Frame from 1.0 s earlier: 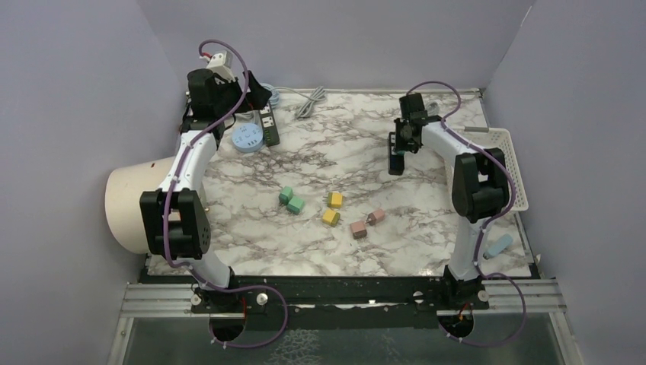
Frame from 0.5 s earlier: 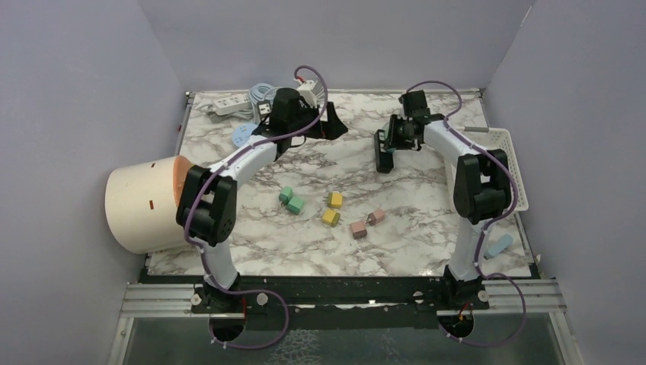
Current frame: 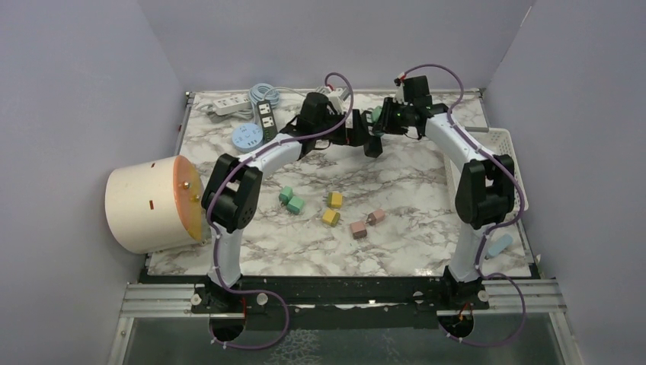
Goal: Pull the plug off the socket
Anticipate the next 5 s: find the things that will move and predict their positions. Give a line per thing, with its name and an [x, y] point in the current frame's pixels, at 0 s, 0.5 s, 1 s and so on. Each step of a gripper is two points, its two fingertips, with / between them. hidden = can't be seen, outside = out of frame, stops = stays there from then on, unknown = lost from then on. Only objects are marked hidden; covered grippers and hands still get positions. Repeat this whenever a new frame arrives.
black power strip: [372, 134] [369, 132] [361, 125] [349, 116] [344, 117] [341, 118] [342, 120] [351, 128] [358, 133] stops
teal plug: [376, 130] [376, 128] [376, 133] [375, 145] [386, 170] [395, 189] stops
green plug: [378, 114] [376, 112] [373, 109] [365, 106] [361, 108] [358, 110] [359, 113] [369, 122] [376, 126] stops
robot's left gripper: [353, 137]/[372, 139] [360, 149]/[378, 150] [367, 149]/[372, 148] [343, 131]/[348, 131] [333, 130]/[338, 130] [333, 133]/[338, 133] [332, 134]/[337, 135] [341, 144]/[346, 145] [347, 146]/[353, 148] [347, 144]/[352, 145] [343, 142]/[348, 144]
robot's right gripper: [374, 130]/[381, 131] [373, 128]/[379, 129] [372, 116]/[378, 117] [372, 146]/[378, 146] [387, 182]/[391, 185] [390, 186]/[398, 190] [403, 173]/[416, 178] [395, 123]/[406, 129] [377, 114]/[385, 122] [367, 122]/[370, 126] [368, 126]/[372, 129]

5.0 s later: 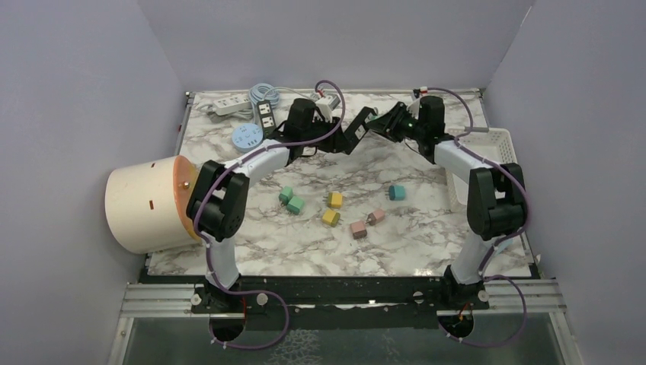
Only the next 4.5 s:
black power strip: [358, 129] [363, 128] [343, 126] [323, 124] [309, 122] stops
green plug: [374, 122] [383, 124] [350, 144] [318, 165] [297, 181] [300, 184] stops
robot's left gripper: [343, 142]/[348, 144] [344, 138]/[350, 139] [301, 123]/[308, 122] [277, 115]/[301, 112] [245, 107]/[271, 102] [246, 117]/[270, 112] [245, 114]/[269, 109] [246, 111]/[272, 111] [245, 117]/[271, 122] [233, 120]/[263, 128]
robot's right gripper: [368, 126]/[372, 129] [374, 128]/[378, 131] [355, 140]/[359, 144] [297, 183]/[302, 183] [293, 191]/[298, 191] [296, 196]/[304, 196] [302, 183]/[314, 179] [324, 148]/[344, 142] [366, 134]/[394, 130] [395, 134]/[426, 137]

